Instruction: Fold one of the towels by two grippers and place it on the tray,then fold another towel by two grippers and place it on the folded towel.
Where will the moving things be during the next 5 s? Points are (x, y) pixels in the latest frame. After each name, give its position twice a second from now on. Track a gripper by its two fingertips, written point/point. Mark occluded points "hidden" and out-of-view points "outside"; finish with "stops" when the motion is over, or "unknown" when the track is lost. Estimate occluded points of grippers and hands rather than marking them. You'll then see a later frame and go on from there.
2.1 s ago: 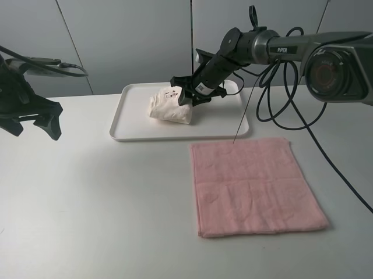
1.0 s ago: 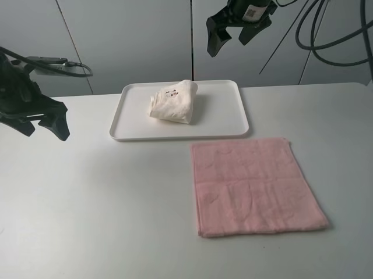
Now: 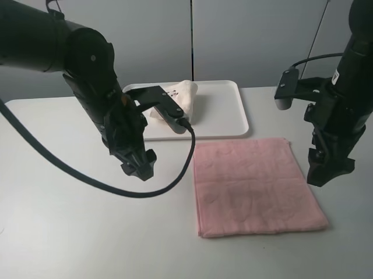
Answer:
left gripper: (129, 165)/(144, 179) (157, 188)/(166, 211) (176, 207)/(181, 236) (183, 215)/(188, 245) (191, 221)/(195, 252) (196, 225)/(199, 257) (201, 230)/(203, 263) (203, 232)/(205, 265) stops
right gripper: (315, 185)/(318, 162) (313, 216)/(311, 185) (315, 238)/(310, 203) (326, 247)/(319, 212) (334, 254)/(325, 218) (333, 254)/(324, 219) (332, 254)/(323, 219) (332, 256)/(322, 221) (332, 261)/(322, 225) (331, 265)/(321, 228) (326, 255)/(318, 229)

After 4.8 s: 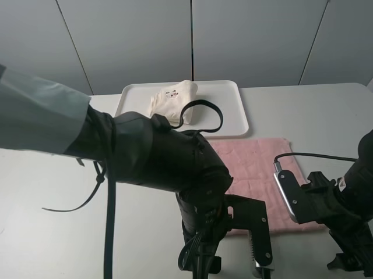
pink towel: (252, 187) (255, 190) (256, 191) (255, 191) (256, 191) (256, 187) (254, 177) (252, 170) (250, 163) (250, 160) (255, 159)
left gripper: (206, 232)/(207, 264) (205, 232)/(207, 264) (206, 231)/(207, 260) (207, 229)/(207, 246) (208, 222)/(209, 227) (212, 206)/(213, 210) (215, 183)/(216, 187) (214, 165)/(216, 168) (208, 146)/(210, 149) (206, 141)/(208, 144) (207, 140)/(209, 143)
right gripper: (329, 266)/(319, 230) (322, 242)/(317, 227) (315, 230)/(313, 225) (312, 227)/(311, 223) (312, 225)/(311, 221) (313, 211)/(312, 206) (309, 187)/(309, 183) (298, 174)/(300, 171) (286, 162)/(288, 159) (279, 154)/(281, 151) (294, 146)/(296, 145)

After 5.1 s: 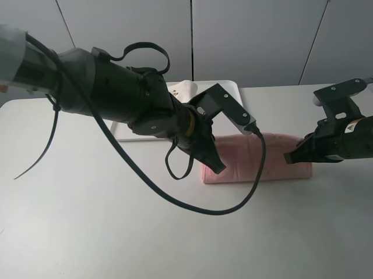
left gripper: (207, 139)/(209, 143) (196, 135)/(205, 143) (176, 134)/(201, 145) (166, 138)/(199, 149) (172, 148)/(204, 157) (175, 155)/(209, 160) (175, 162)/(208, 166) stops
right gripper: (297, 145)/(300, 143) (286, 142)/(298, 139) (280, 137)/(311, 133) (282, 140)/(325, 136) (286, 150)/(330, 146) (288, 150)/(331, 144) (289, 159)/(331, 151) (289, 163)/(324, 157) (288, 164)/(320, 159) (288, 164)/(316, 161) (288, 164)/(304, 161)

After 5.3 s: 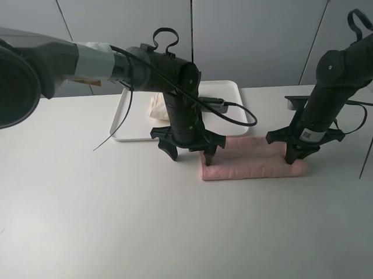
pink towel: (253, 158) (254, 160) (258, 163) (252, 168) (240, 166) (233, 165) (230, 164) (229, 164) (224, 163) (220, 163) (219, 163)
left gripper: (175, 161)/(208, 166) (173, 162)/(206, 168) (171, 166)/(205, 173) (171, 167)/(205, 176) (171, 167)/(205, 176) (171, 167)/(205, 176) (171, 167)/(205, 176) (171, 166)/(205, 175) (175, 144)/(209, 154) (181, 126)/(216, 136) (182, 118)/(217, 128)
right gripper: (289, 163)/(296, 160) (291, 166)/(298, 162) (298, 162)/(305, 158) (285, 163)/(291, 159) (256, 154)/(261, 153) (238, 155)/(243, 156) (229, 154)/(234, 156) (226, 153)/(231, 156) (225, 150)/(230, 154) (221, 141)/(229, 150) (222, 141)/(237, 154)

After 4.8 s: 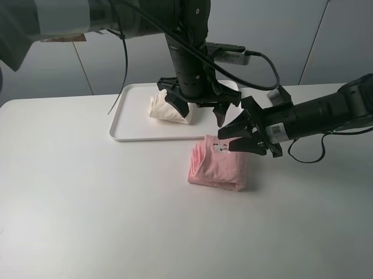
pink towel: (219, 163) (219, 163) (219, 163) (218, 163) (217, 163) (210, 158) (197, 145) (181, 122) (165, 94) (159, 80) (158, 63)
left gripper: (185, 117)/(220, 127) (180, 118)/(214, 129) (178, 117)/(213, 129) (180, 115)/(214, 127) (180, 115)/(214, 127) (174, 111)/(207, 121) (162, 102)/(193, 108) (150, 88)/(180, 90) (138, 72)/(166, 70) stops
right gripper: (219, 135)/(229, 148) (226, 147)/(245, 161) (235, 156)/(258, 167) (226, 157)/(249, 167) (225, 162)/(242, 169) (218, 158)/(230, 163) (206, 143)/(213, 147) (190, 118)/(196, 121) (171, 88)/(177, 91) (166, 71)/(172, 75) (165, 56)/(171, 61)

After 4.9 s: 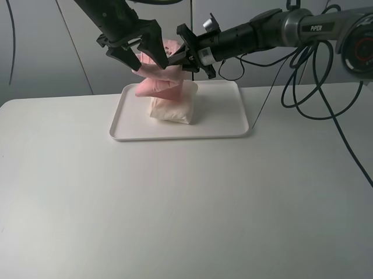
pink towel: (160, 71) (156, 59) (165, 90) (169, 96) (172, 99) stops
left gripper: (137, 71)/(165, 69) (138, 71)/(166, 68) (139, 70)/(166, 68) (139, 70)/(167, 68) (139, 70)/(167, 68) (128, 74)/(156, 73) (86, 86)/(116, 89) (45, 97)/(76, 105) outside outside outside
right gripper: (166, 62)/(172, 66) (164, 56)/(170, 61) (170, 88)/(177, 91) (172, 93)/(184, 99) (170, 90)/(198, 101) (202, 93)/(231, 90) (250, 118)/(282, 114) (298, 143)/(332, 139) outside outside outside

